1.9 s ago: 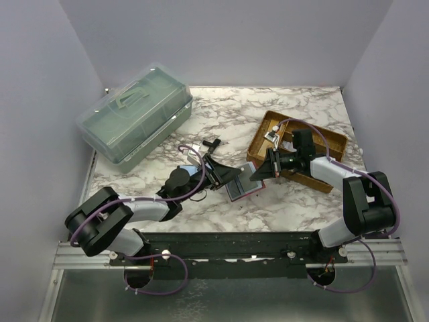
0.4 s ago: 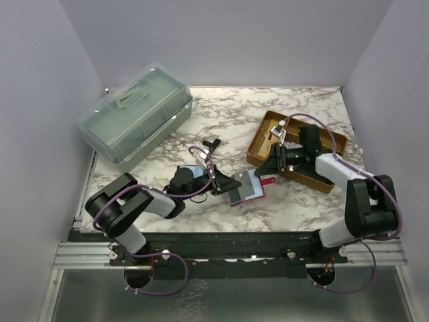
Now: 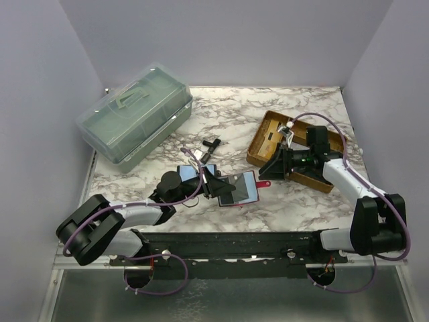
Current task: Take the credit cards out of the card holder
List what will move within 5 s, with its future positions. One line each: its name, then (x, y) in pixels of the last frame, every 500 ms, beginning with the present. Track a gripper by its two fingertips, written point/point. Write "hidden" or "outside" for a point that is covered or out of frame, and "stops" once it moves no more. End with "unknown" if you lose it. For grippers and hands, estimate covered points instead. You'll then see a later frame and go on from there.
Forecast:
red card holder: (239, 188) (241, 188) (242, 187) (243, 186) (246, 185) (247, 185) (248, 185) (247, 185) (245, 185) (246, 186) (248, 183)
black credit card: (239, 187) (240, 187) (239, 186) (238, 185) (239, 184) (236, 185) (241, 184) (243, 184) (243, 184) (235, 186) (221, 186)
robot's left gripper: (235, 187)/(235, 187) (237, 185)/(237, 185) (235, 183)/(235, 183) (231, 184)/(231, 184) (232, 183)/(233, 183) (232, 184)/(233, 183) (238, 179)/(239, 177) (237, 180)/(238, 179) (239, 182)/(239, 182) (231, 186)/(231, 186) (217, 187)/(217, 187)
robot's right gripper: (259, 176)/(259, 171) (254, 180)/(252, 178) (253, 178)/(253, 178) (253, 178)/(253, 178) (254, 177)/(254, 177) stops

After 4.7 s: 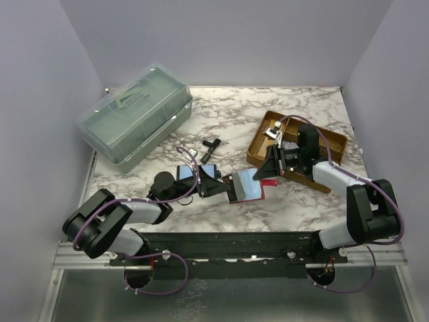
red card holder: (246, 186) (249, 182) (238, 186) (232, 188) stops
black credit card: (232, 187) (216, 186) (212, 183) (217, 182) (232, 182) (237, 182) (243, 180) (275, 165) (299, 156) (297, 164) (299, 166)
robot's left gripper: (230, 187)/(230, 187) (212, 186)/(212, 186) (203, 185)/(203, 185) (211, 180)/(211, 180) (229, 182)/(229, 182) (234, 182)/(234, 182) (219, 172)/(227, 174) (206, 167)/(218, 164) (202, 166)/(216, 162) (202, 166)/(215, 162) (203, 160)/(217, 156)
robot's right gripper: (253, 177)/(253, 177) (255, 175)/(255, 175) (238, 178)/(238, 178) (248, 175)/(253, 169) (248, 176)/(244, 170) (240, 178)/(239, 177) (245, 177)/(245, 177) (286, 149)/(286, 149) (303, 156)/(303, 156) (299, 164)/(299, 163) (301, 155)/(303, 151)

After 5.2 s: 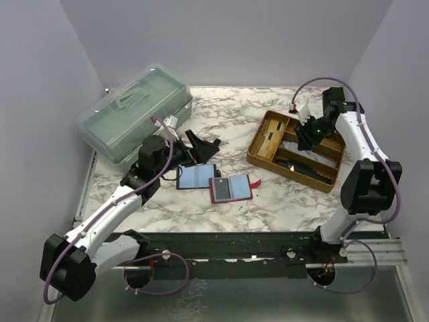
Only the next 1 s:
robot's left gripper: (204, 151)/(218, 148) (185, 117)/(199, 108) (163, 116)/(182, 108)
robot's right gripper: (299, 149)/(303, 144) (326, 116)/(344, 110) (342, 105)/(357, 109)

